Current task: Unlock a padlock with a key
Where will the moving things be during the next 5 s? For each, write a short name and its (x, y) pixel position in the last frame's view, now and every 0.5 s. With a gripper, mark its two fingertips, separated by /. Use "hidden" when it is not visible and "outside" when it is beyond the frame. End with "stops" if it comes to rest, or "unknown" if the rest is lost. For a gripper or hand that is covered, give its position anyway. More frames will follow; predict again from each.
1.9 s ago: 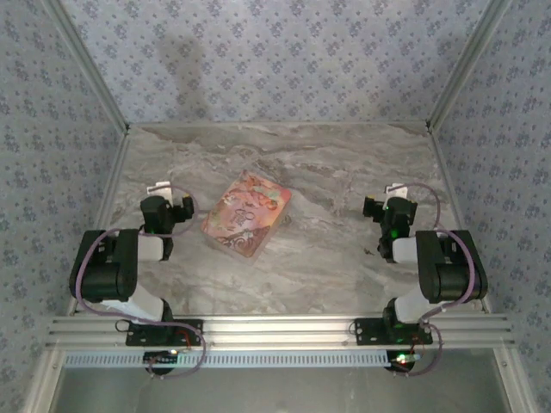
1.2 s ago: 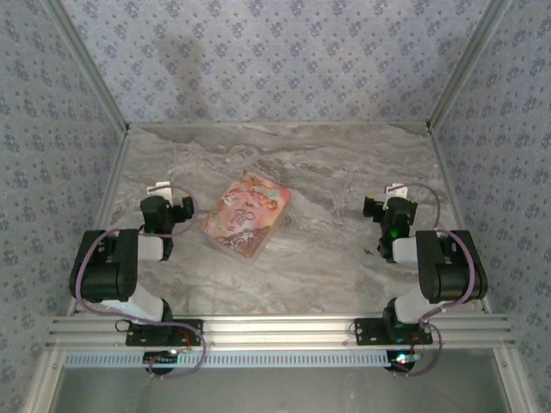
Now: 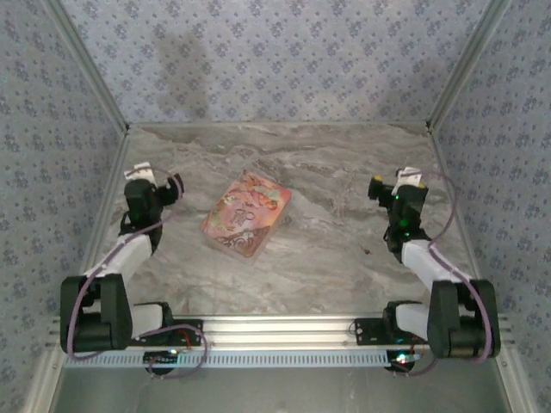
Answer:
pink storybook-style box: (246, 215) (246, 215) (254, 216) (269, 213) (280, 210) (287, 207) stops
small blue padlock: (286, 220) (286, 220) hidden hidden hidden hidden (269, 234) (266, 232) (276, 237) (286, 241) (288, 241)
robot's left gripper: (140, 183)/(170, 174) (187, 197)/(207, 189) (210, 223)/(229, 218) (243, 235)/(263, 234) (277, 244)/(297, 246) (286, 239)/(306, 242) (228, 184)/(251, 179) (248, 181)/(267, 177) (246, 200)/(265, 196) (244, 208)/(265, 204) (233, 203)/(255, 199)
robot's right gripper: (381, 178)/(412, 184) (366, 183)/(388, 196) (322, 206)/(342, 213) (294, 183)/(315, 190) (269, 174)/(289, 177) (283, 173)/(305, 178) (322, 193)/(344, 202) (316, 211)/(335, 223) (309, 191)/(327, 203) (306, 186)/(325, 196) (336, 193)/(359, 202)

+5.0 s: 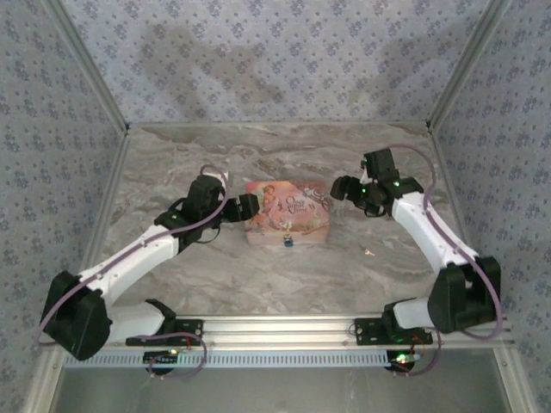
small metal key: (368, 252) (368, 252) (368, 252) (368, 252) (367, 253) hidden hidden (339, 200) (331, 197) (324, 194) (323, 194)
robot's left gripper: (233, 203)/(254, 199) (257, 229)/(278, 231) (282, 245)/(304, 250) (284, 244)/(306, 248) (277, 247)/(299, 250) (275, 245)/(296, 247) (271, 233)/(292, 233) (277, 210)/(294, 210) (317, 195)/(324, 199) (323, 192)/(329, 198) (326, 192)/(330, 197)
robot's right gripper: (336, 192)/(359, 201) (360, 218)/(382, 226) (361, 242)/(375, 248) (360, 244)/(370, 248) (364, 248)/(368, 249) (361, 244)/(362, 245) (357, 215)/(357, 215) (347, 195)/(347, 196) (330, 191)/(331, 192) (326, 188)/(326, 188) (325, 187)/(325, 188)

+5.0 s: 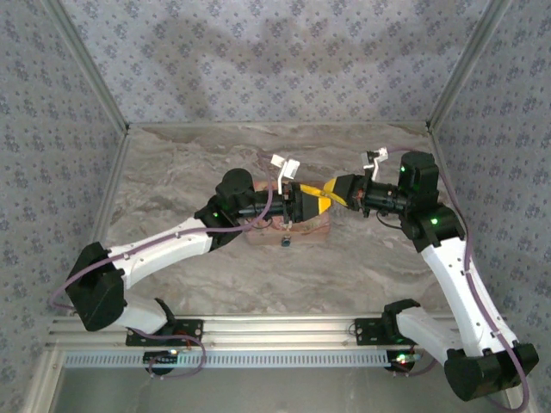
small metal key: (323, 194) (324, 194) (324, 194) (324, 194) (323, 195) (324, 197) (316, 204) (306, 213) (309, 221) stops
robot's left gripper: (326, 192)/(330, 197) (326, 193)/(329, 197) (325, 195)/(326, 197) (324, 196)/(325, 197) (321, 197)/(322, 197) (321, 198)/(321, 198) (317, 205)/(317, 205) (300, 211)/(300, 211) (304, 221)/(304, 221) (308, 225)/(308, 225) (308, 225)/(308, 225)
robot's right gripper: (325, 187)/(325, 188) (326, 186)/(327, 186) (327, 186)/(327, 186) (327, 187)/(327, 187) (326, 188)/(327, 188) (327, 186)/(327, 187) (335, 186)/(338, 193) (337, 206)/(342, 209) (322, 215)/(324, 214) (314, 220)/(316, 218) (313, 223)/(313, 222)

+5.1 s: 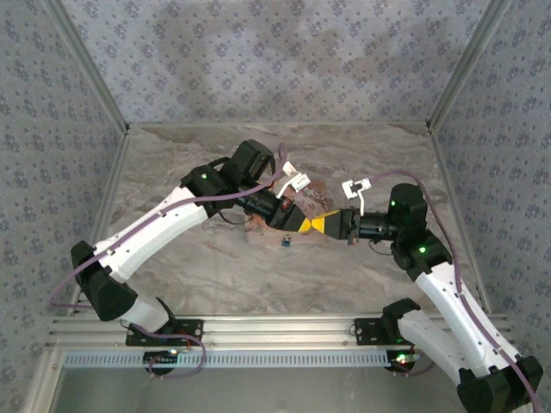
small metal key: (312, 225) (309, 225) (313, 211) (311, 207) (310, 203) (310, 201) (311, 204) (313, 206) (314, 210) stops
robot's left gripper: (308, 225)/(308, 225) (299, 218)/(304, 222) (281, 205)/(292, 209) (297, 192)/(304, 196) (305, 193)/(308, 195) (304, 191)/(305, 191) (303, 191)/(303, 191) (306, 199)/(306, 199) (310, 208)/(310, 208) stops
robot's right gripper: (313, 223)/(313, 222) (314, 223)/(314, 222) (319, 208)/(319, 208) (310, 202)/(310, 202) (312, 197)/(313, 197) (313, 197)/(313, 197) (316, 201)/(320, 201) (333, 200)/(336, 202) (316, 212)/(317, 211) stops

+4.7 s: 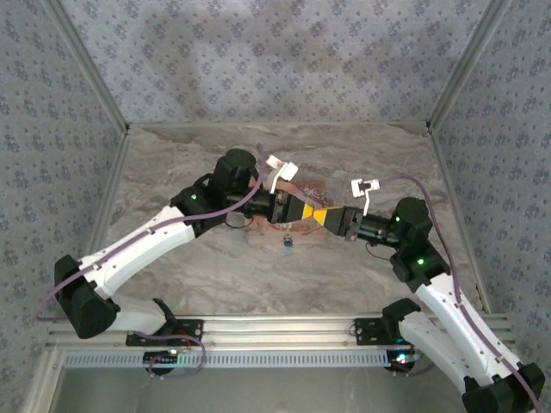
pink storybook-style box: (288, 212) (288, 212) (288, 212) (287, 210) (285, 207) (284, 204) (284, 203) (284, 202) (287, 199) (293, 196) (298, 194)
small blue padlock: (288, 241) (287, 241) (286, 241) (284, 239) (280, 235) (276, 231) (276, 230) (276, 229) (283, 227) (291, 226) (298, 224)
robot's left gripper: (310, 208)/(310, 208) (310, 208)/(310, 208) (307, 207)/(310, 208) (273, 227)/(287, 229) (258, 243)/(276, 244) (247, 219)/(266, 218) (248, 227)/(272, 228) (263, 228)/(285, 232) (278, 225)/(298, 233) (291, 224)/(307, 233) (296, 224)/(310, 231)
robot's right gripper: (314, 214)/(315, 213) (315, 215)/(315, 215) (316, 216)/(316, 216) (329, 198)/(330, 198) (332, 182)/(333, 182) (332, 170)/(332, 170) (326, 168)/(327, 168) stops

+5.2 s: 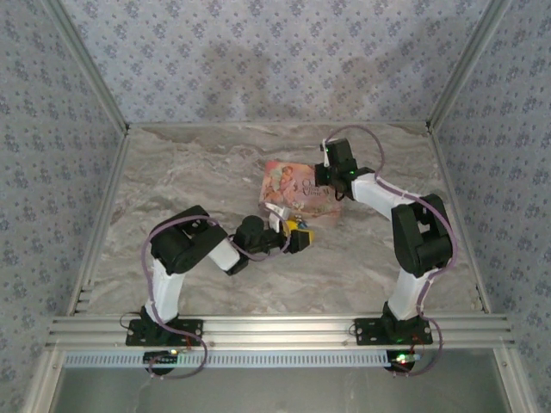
robot's left gripper: (300, 222)/(314, 230) (305, 223)/(320, 229) (299, 222)/(311, 225) (299, 223)/(307, 224) (302, 221)/(305, 222) (298, 221)/(304, 221) (301, 219)/(309, 219) (302, 219)/(310, 219) (303, 222)/(310, 223) (299, 220)/(303, 220) (299, 220)/(300, 220)

